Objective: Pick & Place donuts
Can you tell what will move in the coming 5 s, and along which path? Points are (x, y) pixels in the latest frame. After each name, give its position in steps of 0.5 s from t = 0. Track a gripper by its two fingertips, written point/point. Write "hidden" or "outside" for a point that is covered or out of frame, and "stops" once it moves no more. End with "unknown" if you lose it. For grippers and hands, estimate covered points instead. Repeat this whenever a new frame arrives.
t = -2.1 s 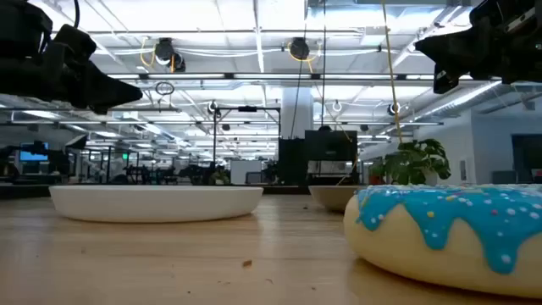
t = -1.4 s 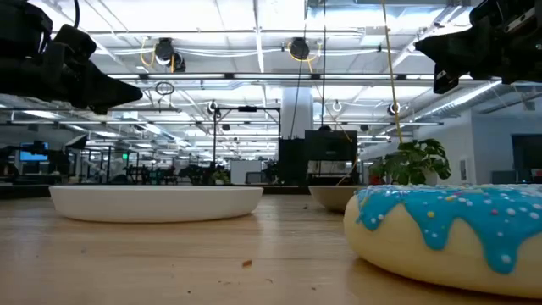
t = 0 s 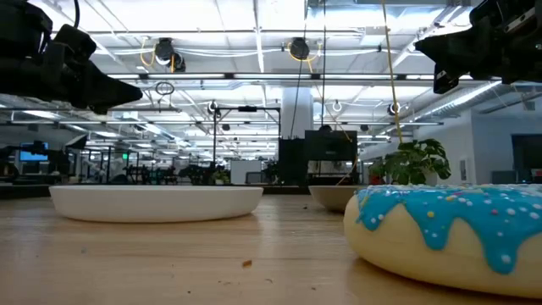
robot's left gripper: (144, 95)/(142, 92) (144, 95)/(142, 92) (144, 95)/(142, 92) (144, 95)/(142, 92) (144, 95)/(142, 92) (144, 64)/(142, 60) (146, 77)/(145, 73) (147, 84)/(146, 81) (147, 73)/(146, 69) stops
robot's right gripper: (418, 77)/(418, 77) (418, 77)/(418, 77) (418, 77)/(418, 77) (418, 77)/(418, 77) (418, 77)/(418, 77) (418, 76)/(418, 76) (412, 65)/(412, 65) (458, 22)/(458, 22) outside outside outside

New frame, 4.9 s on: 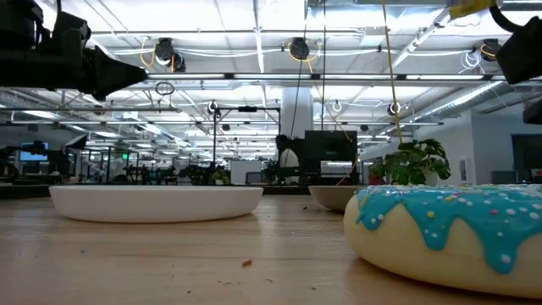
pink frosted donut: hidden hidden hidden hidden hidden (431, 56) (386, 129) (380, 172) (377, 181) (380, 179) (385, 184)
robot's right gripper: outside outside outside outside (534, 60)/(532, 61) (414, 91)/(414, 92) (371, 162)/(371, 162) (374, 203)/(373, 203) (383, 210)/(377, 209) (374, 182)/(366, 182) (390, 175)/(378, 173)

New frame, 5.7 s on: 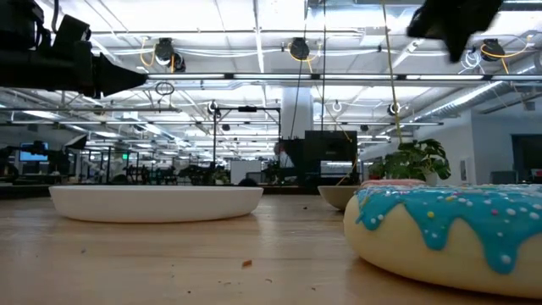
chocolate drizzled donut: hidden hidden hidden hidden hidden hidden hidden hidden hidden (540, 2) (508, 21)
robot's right gripper: (483, 52)/(464, 71) outside outside outside outside/(538, 106) outside/(536, 170) outside outside outside outside/(538, 40) (484, 45)/(482, 47)

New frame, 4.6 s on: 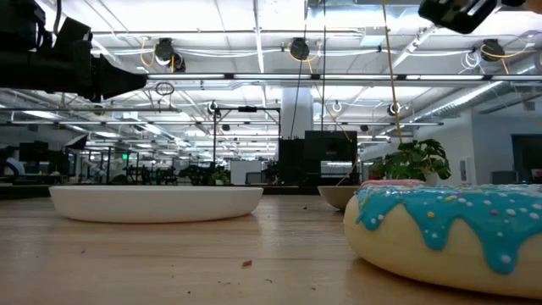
chocolate drizzled donut: (540, 2) (500, 25) (475, 111) (466, 180) (467, 186) stops
robot's left gripper: (147, 83)/(148, 81) (147, 83)/(148, 81) (147, 82)/(148, 80) (147, 82)/(148, 80) (147, 82)/(148, 80) (147, 83)/(148, 81) (147, 84)/(148, 82) (147, 89)/(148, 87) (147, 76)/(147, 73) (148, 62)/(148, 57) (207, 44)/(206, 38)
robot's right gripper: (522, 9)/(515, 15) (483, 53)/(482, 55) (452, 146)/(452, 146) (453, 215)/(453, 215) (472, 217)/(460, 215) (451, 180)/(429, 184) (482, 103)/(461, 115) (487, 33)/(487, 33) (457, 48)/(457, 48) (452, 50)/(452, 50) (447, 48)/(447, 48)

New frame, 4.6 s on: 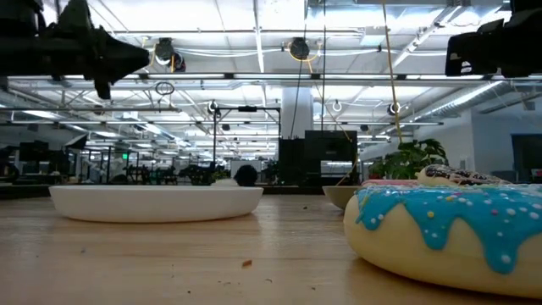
blue frosted donut: (466, 236) (466, 236) (466, 236) (466, 236) (466, 236) (464, 238) (458, 233) (451, 225) hidden (224, 63) (293, 103)
robot's left gripper: (153, 60)/(153, 54) (224, 30)/(223, 24) outside (436, 32)/(446, 19) (409, 141)/(465, 110) (418, 194)/(472, 182) (407, 253)/(451, 261) (455, 191)/(460, 190) outside (242, 44)/(242, 44) (295, 83)/(296, 82)
robot's right gripper: (453, 57)/(453, 57) (447, 34)/(446, 34) (424, 30)/(424, 30) (422, 38)/(422, 38) (422, 41)/(422, 41) (422, 45)/(422, 45) (422, 45)/(422, 45) (422, 50)/(422, 50) (422, 55)/(422, 55) (422, 58)/(422, 58) (423, 60)/(423, 60)

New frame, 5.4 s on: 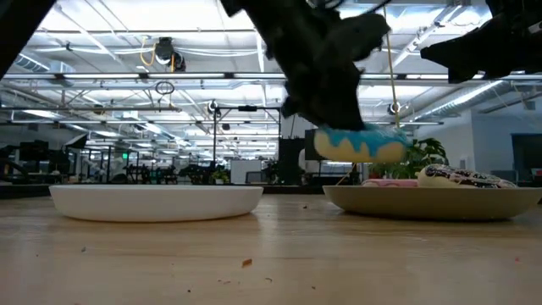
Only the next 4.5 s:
blue frosted donut: (362, 144) (381, 184) (398, 178) (400, 175) stops
chocolate drizzled donut: (467, 186) (469, 186) (474, 189) (475, 190) stops
robot's left gripper: (369, 143)/(370, 142) (384, 198)/(386, 198) (378, 152)/(396, 147) (373, 153)/(392, 149) (364, 167)/(382, 167) (370, 169)/(388, 168) (333, 93)/(341, 82) outside (159, 28)/(159, 27) (151, 79)/(151, 78)
robot's right gripper: (423, 64)/(423, 64) (423, 66)/(423, 66) (423, 66)/(423, 66) (423, 66)/(423, 66) (423, 66)/(423, 66) (423, 66)/(423, 66) (423, 67)/(423, 67) (424, 74)/(424, 74) (423, 78)/(423, 78) (424, 65)/(424, 65)

